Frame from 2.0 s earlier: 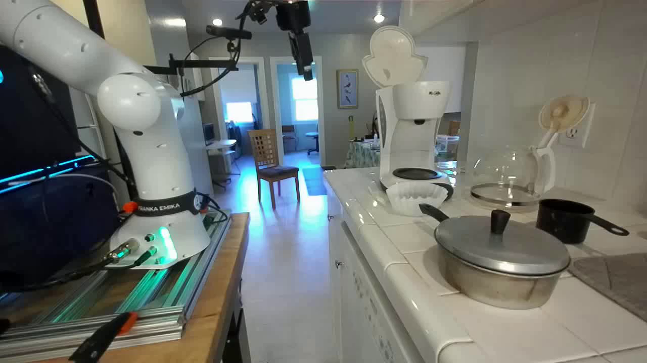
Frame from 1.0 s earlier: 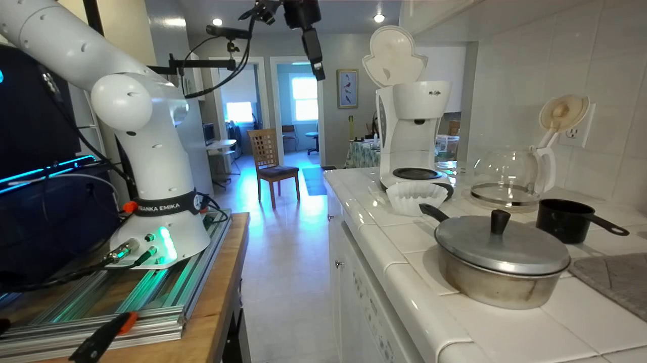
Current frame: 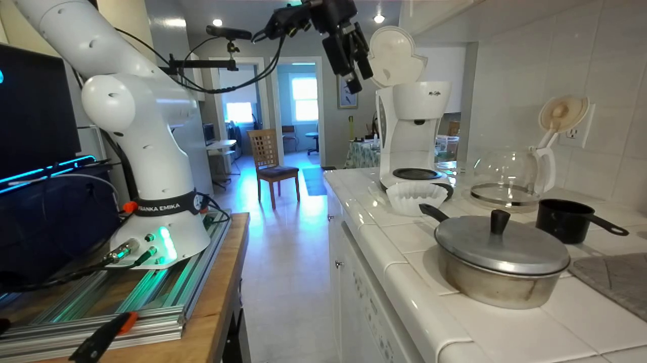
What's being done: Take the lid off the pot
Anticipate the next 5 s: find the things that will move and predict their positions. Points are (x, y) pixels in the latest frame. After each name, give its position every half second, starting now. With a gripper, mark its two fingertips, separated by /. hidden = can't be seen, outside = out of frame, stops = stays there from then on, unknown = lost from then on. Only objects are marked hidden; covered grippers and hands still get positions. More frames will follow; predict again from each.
gripper: (358, 91)/(369, 78) (358, 95)/(370, 80) (359, 95)/(372, 79) (377, 92)/(390, 73) (375, 108)/(393, 87) (380, 118)/(396, 99) (380, 117)/(396, 99) (382, 118)/(399, 99) (392, 126)/(403, 107) (424, 134)/(423, 122) (466, 151)/(454, 137)

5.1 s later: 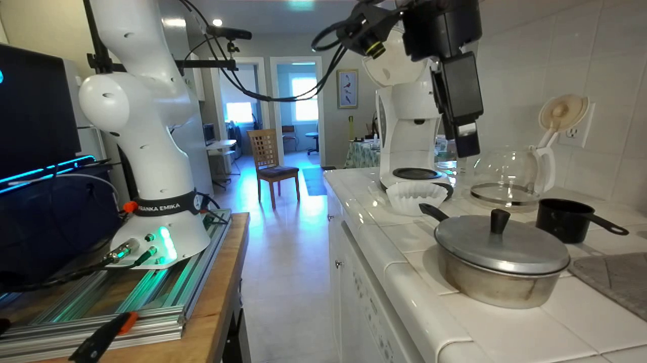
gripper: (468, 155)/(455, 140) (483, 169)/(469, 151) (486, 177)/(473, 158) (498, 200)/(482, 178) (516, 208)/(489, 186) (525, 219)/(492, 197) (526, 225)/(498, 206) (524, 228)/(500, 211) (523, 228)/(500, 212) (515, 226)/(508, 220) (514, 227)/(509, 223)

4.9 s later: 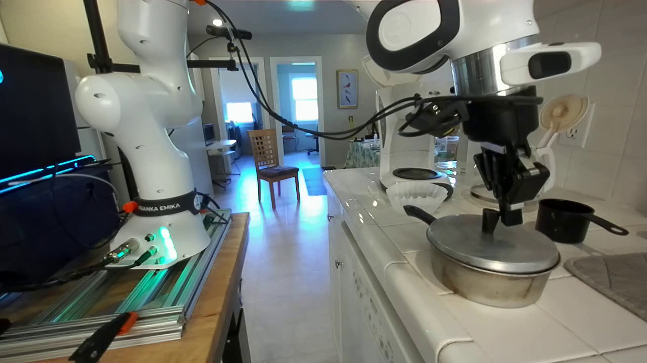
silver lid with black knob: (493, 242) (493, 242) (493, 242) (493, 242) (492, 240) (493, 239) (493, 241) (493, 242) (491, 241) (490, 240) (503, 227)
gripper: (512, 224)/(511, 224) (523, 231)/(504, 217) (515, 232)/(486, 208) (503, 230)/(490, 219) (501, 227)/(495, 221) (505, 225)/(500, 220) (505, 227)/(498, 221) (512, 228)/(490, 210) (497, 227)/(486, 217) (494, 228)/(487, 221) (503, 211)/(496, 206)

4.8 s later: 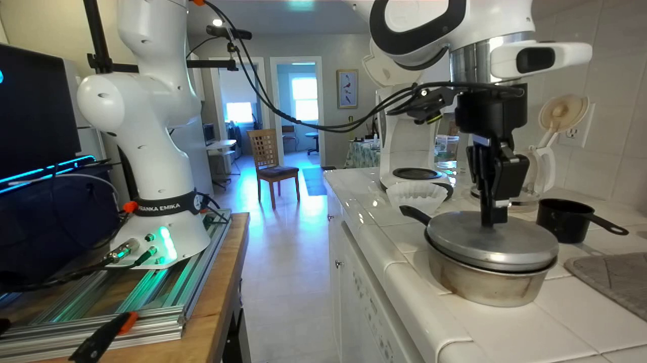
silver lid with black knob: (491, 238) (520, 211) (576, 187) (595, 183) (609, 183) (621, 189) (630, 202) (637, 217) (640, 231) (640, 245) (640, 255)
gripper: (497, 223)/(490, 217) (520, 192)/(512, 187) (579, 162)/(566, 160) (606, 158)/(592, 156) (613, 155)/(598, 152) outside/(641, 154) outside outside outside outside outside

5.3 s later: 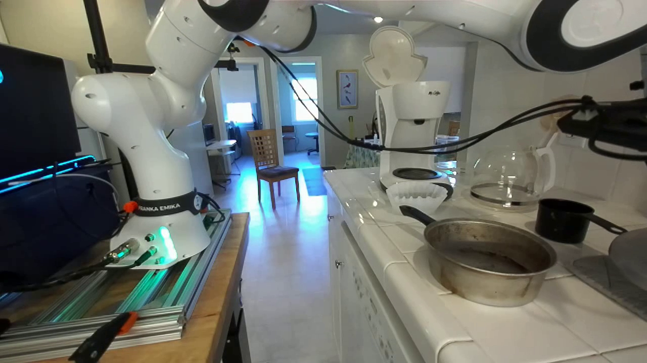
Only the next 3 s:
silver lid with black knob: (641, 260) (640, 272) (639, 282) stops
gripper: outside outside outside outside outside outside/(625, 143) (634, 152)/(594, 141)

